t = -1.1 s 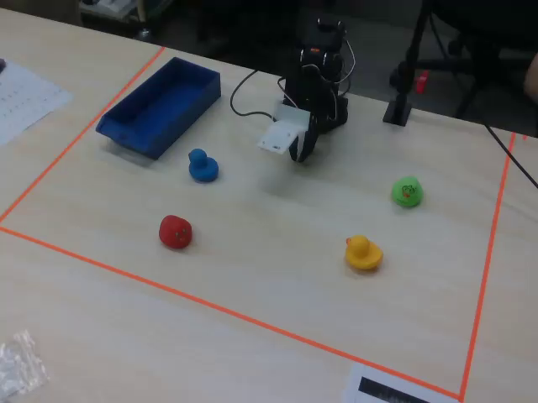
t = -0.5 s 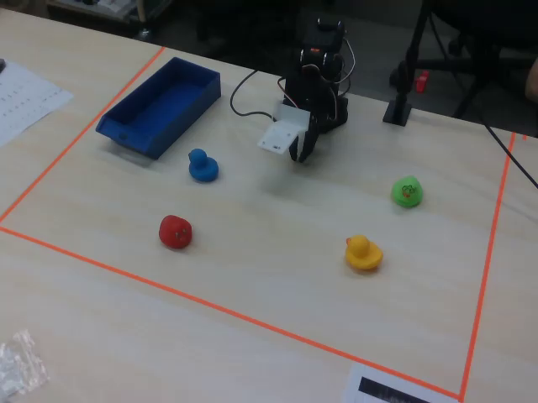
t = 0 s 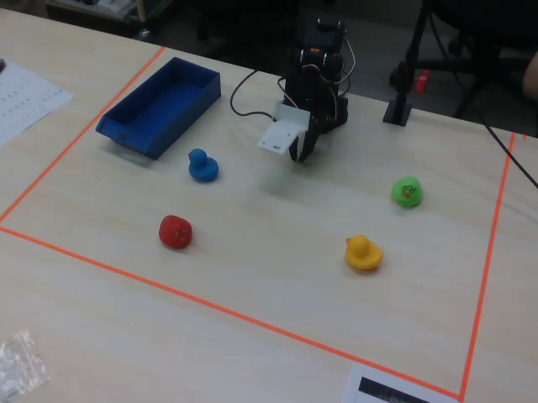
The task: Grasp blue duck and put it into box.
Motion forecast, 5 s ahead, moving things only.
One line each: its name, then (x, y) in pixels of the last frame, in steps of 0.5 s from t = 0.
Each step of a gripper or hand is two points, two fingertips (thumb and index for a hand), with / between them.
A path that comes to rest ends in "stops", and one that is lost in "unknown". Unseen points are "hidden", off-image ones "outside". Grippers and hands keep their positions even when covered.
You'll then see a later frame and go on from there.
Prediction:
human hand: outside outside outside outside (61, 47)/(51, 49) (57, 36)/(48, 37) (91, 12)/(88, 17) (94, 9)/(92, 15) (94, 18)/(93, 24) (105, 14)/(101, 19) (116, 11)/(109, 14)
gripper: (297, 162)/(297, 162) (297, 162)/(297, 162) (296, 163)/(301, 164) (296, 162)/(297, 162) (223, 139)/(241, 153) (174, 148)/(189, 168) (181, 155)/(196, 175) (187, 157)/(202, 178) (188, 158)/(203, 179) (184, 156)/(198, 177) (188, 160)/(203, 181)

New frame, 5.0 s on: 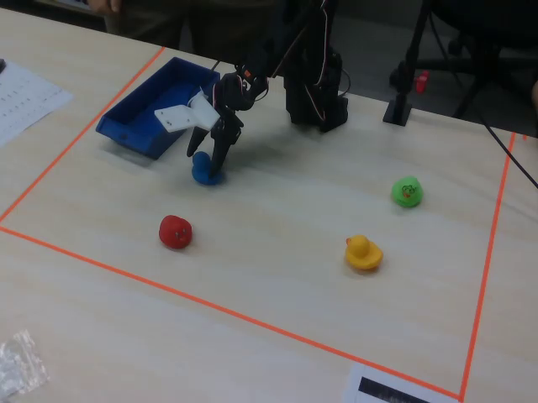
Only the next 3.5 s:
blue rubber duck: (206, 170) (193, 154) (148, 110) (153, 102) (153, 109) (156, 102) stops
human hand: (116, 11)/(109, 14) (117, 11)/(110, 15) (122, 12)/(115, 16) (126, 14)/(118, 18) (132, 19)/(125, 24) (136, 24)/(131, 32) (129, 23)/(127, 33) (133, 9)/(134, 23)
gripper: (188, 160)/(203, 181) (188, 164)/(191, 168) (126, 104)/(127, 108) (140, 96)/(141, 100) (123, 89)/(124, 108) (223, 145)/(223, 145) (287, 164)/(287, 164) (289, 160)/(289, 160)

